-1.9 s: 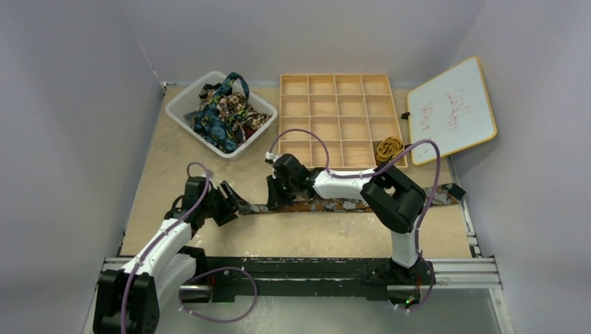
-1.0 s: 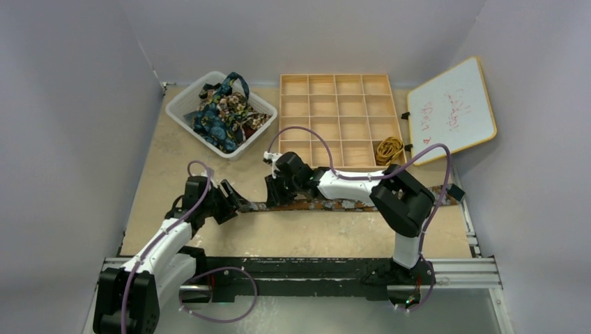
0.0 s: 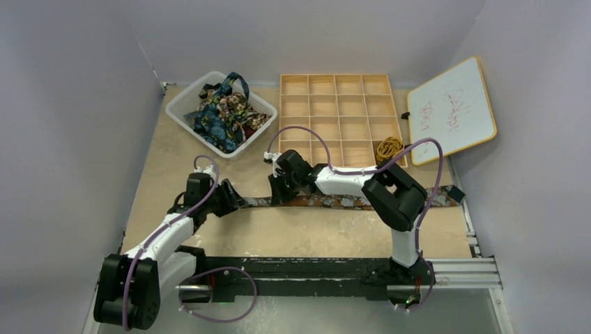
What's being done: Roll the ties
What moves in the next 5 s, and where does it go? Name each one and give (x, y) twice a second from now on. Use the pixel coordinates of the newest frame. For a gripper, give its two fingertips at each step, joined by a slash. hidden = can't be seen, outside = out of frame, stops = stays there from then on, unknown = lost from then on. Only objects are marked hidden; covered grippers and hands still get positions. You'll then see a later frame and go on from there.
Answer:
robot's left gripper: (238, 206)/(246, 202) (241, 201)/(248, 199) (245, 198)/(246, 197) (240, 205)/(241, 205) (237, 209)/(238, 208) (237, 208)/(238, 207) (237, 206)/(238, 205) (238, 203)/(239, 203) (238, 202)/(240, 201) (238, 202)/(240, 202) (254, 191)/(255, 190)
robot's right gripper: (274, 203)/(274, 202) (274, 203)/(275, 202) (273, 203)/(274, 203) (273, 207)/(275, 206) (270, 205)/(272, 203) (273, 199)/(276, 197) (290, 188)/(302, 181) (266, 192)/(271, 190) (261, 196)/(262, 195) (262, 200)/(262, 200) (260, 200)/(260, 200)

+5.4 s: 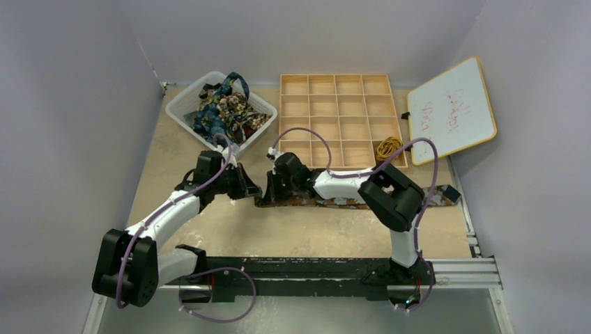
robot's left gripper: (260, 191)/(261, 191) (268, 194)/(269, 194) (281, 196)/(282, 196) (278, 196)/(288, 193) (270, 189)/(284, 186) (254, 195)/(268, 190) (257, 205)/(270, 198) (259, 204)/(271, 198) (264, 203)/(271, 199) (264, 205)/(268, 203) (261, 208)/(270, 203)
robot's right gripper: (265, 199)/(265, 199) (291, 181)/(291, 181) (296, 182)/(297, 182) (289, 193)/(293, 194) (285, 195)/(291, 196) (282, 196)/(286, 196) (284, 197)/(284, 197) (287, 199)/(287, 199) (288, 200)/(288, 200) (289, 201)/(289, 201) (293, 205)/(293, 205)

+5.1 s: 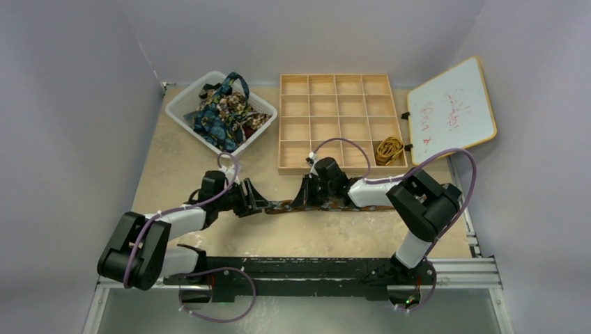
robot's left gripper: (262, 209)/(270, 204) (264, 210)/(271, 205) (261, 208)/(271, 202) (258, 211)/(269, 205) (260, 212)/(270, 206) (265, 212)/(273, 206) (266, 212)/(274, 205) (241, 206)/(256, 195) (229, 212)/(245, 198) stops
robot's right gripper: (293, 205)/(293, 205) (291, 205)/(292, 205) (289, 204)/(297, 204) (290, 198)/(297, 198) (290, 203)/(291, 203) (291, 206)/(292, 206) (289, 206)/(293, 207) (275, 184)/(287, 170) (271, 215)/(270, 191) (271, 216)/(269, 200) (268, 212)/(268, 205)

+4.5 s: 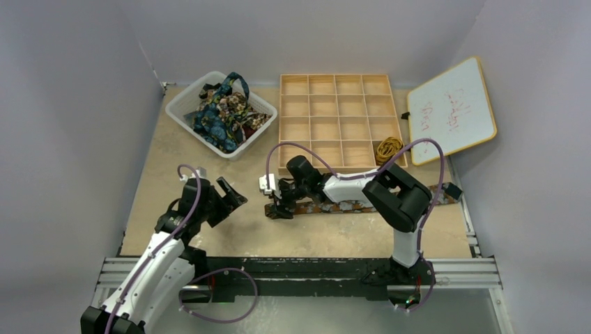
robot's left gripper: (228, 213)/(245, 199) (230, 212)/(247, 199) (233, 213)/(251, 199) (246, 211)/(263, 200) (254, 209)/(269, 200) (259, 209)/(272, 202) (263, 208)/(273, 202) (267, 208)/(273, 203) (265, 206)/(267, 205) (262, 202)/(264, 201) (262, 199)/(264, 198)
robot's right gripper: (271, 217)/(269, 199) (269, 212)/(268, 205) (268, 205)/(274, 181) (285, 189)/(294, 189) (286, 205)/(292, 206) (289, 204)/(292, 204) (289, 204)/(292, 205) (288, 205)/(290, 205) (286, 203)/(290, 204) (279, 200)/(279, 200) (273, 203)/(273, 203)

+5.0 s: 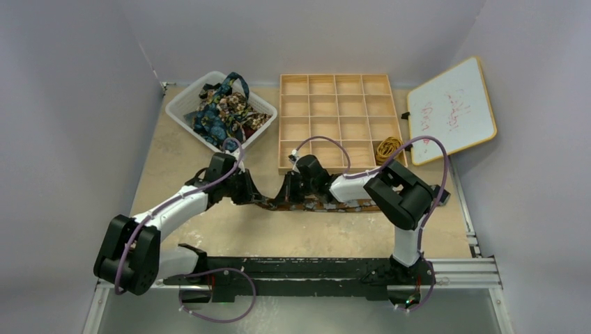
robot's left gripper: (261, 199)/(263, 199) (270, 197)/(273, 196) (270, 200)/(273, 200) (280, 204)/(291, 206) (266, 186)/(289, 186) (239, 207)/(258, 195) (238, 206)/(255, 194) (240, 209)/(257, 197) (241, 209)/(258, 197) (242, 208)/(258, 196) (247, 206)/(262, 195)
robot's right gripper: (274, 203)/(274, 203) (266, 203)/(266, 203) (281, 193)/(281, 193) (306, 181)/(310, 182) (296, 176)/(313, 175) (274, 206)/(281, 184) (271, 216)/(272, 195) (270, 211)/(270, 199) (269, 192)/(280, 169) (283, 175)/(300, 175) (283, 191)/(295, 195)

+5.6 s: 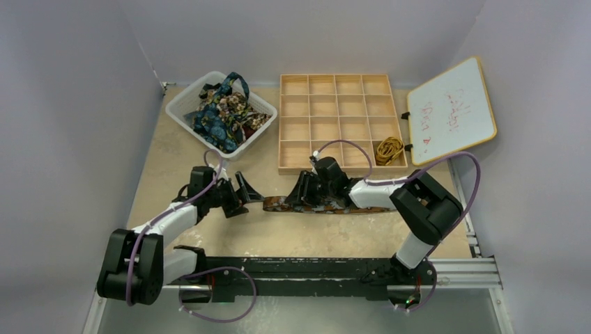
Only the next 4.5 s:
robot's left gripper: (248, 209)/(263, 198) (251, 207)/(265, 197) (259, 205)/(268, 197) (261, 209)/(267, 203) (264, 210)/(268, 205) (264, 209)/(267, 207) (262, 206)/(265, 204) (262, 205)/(266, 203) (259, 201)/(263, 200) (254, 198)/(259, 197)
robot's right gripper: (285, 201)/(292, 204) (287, 202)/(289, 203) (285, 205)/(286, 206) (284, 205)/(285, 205) (283, 206)/(283, 207) (282, 206)/(285, 208) (283, 202)/(284, 203) (280, 203)/(281, 203) (277, 204)/(278, 204) (274, 198)/(276, 199)

